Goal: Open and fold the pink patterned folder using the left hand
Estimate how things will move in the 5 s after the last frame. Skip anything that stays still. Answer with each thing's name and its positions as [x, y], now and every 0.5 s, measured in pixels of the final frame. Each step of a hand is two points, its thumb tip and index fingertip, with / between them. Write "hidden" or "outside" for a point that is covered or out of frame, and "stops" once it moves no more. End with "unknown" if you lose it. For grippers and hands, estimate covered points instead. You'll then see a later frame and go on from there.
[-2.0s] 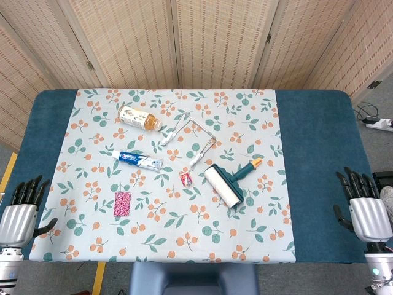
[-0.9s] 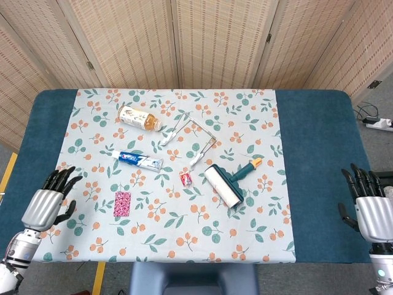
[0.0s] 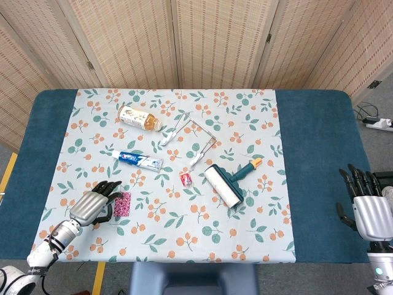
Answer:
pink patterned card: [122, 204] [122, 204] [122, 204] [117, 204] [103, 204] [101, 203] [98, 203] [93, 204] [91, 204] [87, 204] [87, 204]
pink patterned card: [122, 204] [122, 204] [122, 204] [120, 204] [113, 204] [112, 203] [109, 203] [103, 204] stops
left robot hand: [110, 205]/[123, 196] [111, 208]/[123, 200] [115, 208]/[126, 202] [108, 208]/[119, 202] [92, 208]/[102, 201] [101, 210]/[111, 203] [100, 211]/[110, 204] [90, 210]/[100, 204] [88, 211]/[97, 204] [74, 211]/[84, 204] [79, 211]/[88, 204]

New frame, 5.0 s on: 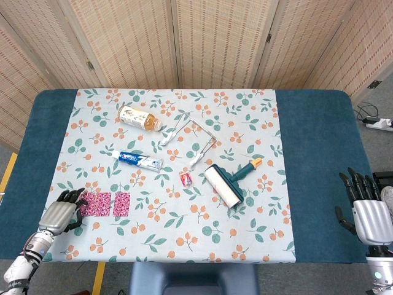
pink patterned card: [122, 204] [122, 204] [122, 204] [122, 204] [122, 204] [122, 204] [122, 204] [122, 204] [122, 204] [121, 203] [112, 201]
left robot hand: [79, 211]/[88, 204] [73, 211]/[82, 204] [79, 214]/[88, 208] [74, 214]/[83, 207] [94, 211]/[98, 197] [114, 215]/[116, 191] [119, 217]/[121, 191] [120, 218]/[122, 191] [120, 217]/[122, 191] [121, 216]/[121, 191] [111, 213]/[111, 189]
right robot hand: [337, 207]/[340, 173] [338, 208]/[340, 174] [338, 208]/[341, 175] [339, 208]/[342, 175] [341, 207]/[346, 173] [344, 206]/[349, 172] stops

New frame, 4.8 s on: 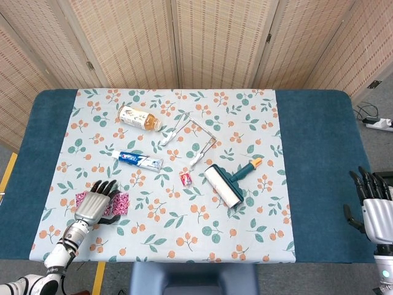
pink patterned card: [103, 204] [103, 204] [103, 204] [103, 204] [103, 204] [103, 204] [103, 204] [103, 204] [103, 205] [95, 201] [84, 202]
pink patterned card: [120, 203] [99, 198] [89, 201] [83, 203] stops
left robot hand: [120, 216]/[120, 192] [98, 210]/[98, 184] [89, 214]/[88, 188] [83, 216]/[81, 190] [83, 216]/[80, 190] [86, 217]/[85, 189] [95, 218]/[96, 189] [102, 219]/[103, 191] [103, 217]/[103, 192] [94, 214]/[94, 188] [84, 215]/[83, 189]

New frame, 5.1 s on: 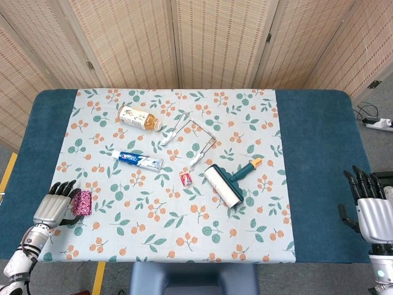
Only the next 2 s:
left robot hand: [82, 215]/[80, 190] [83, 217]/[81, 191] [82, 218]/[81, 190] [80, 214]/[77, 184] [61, 200]/[52, 165]

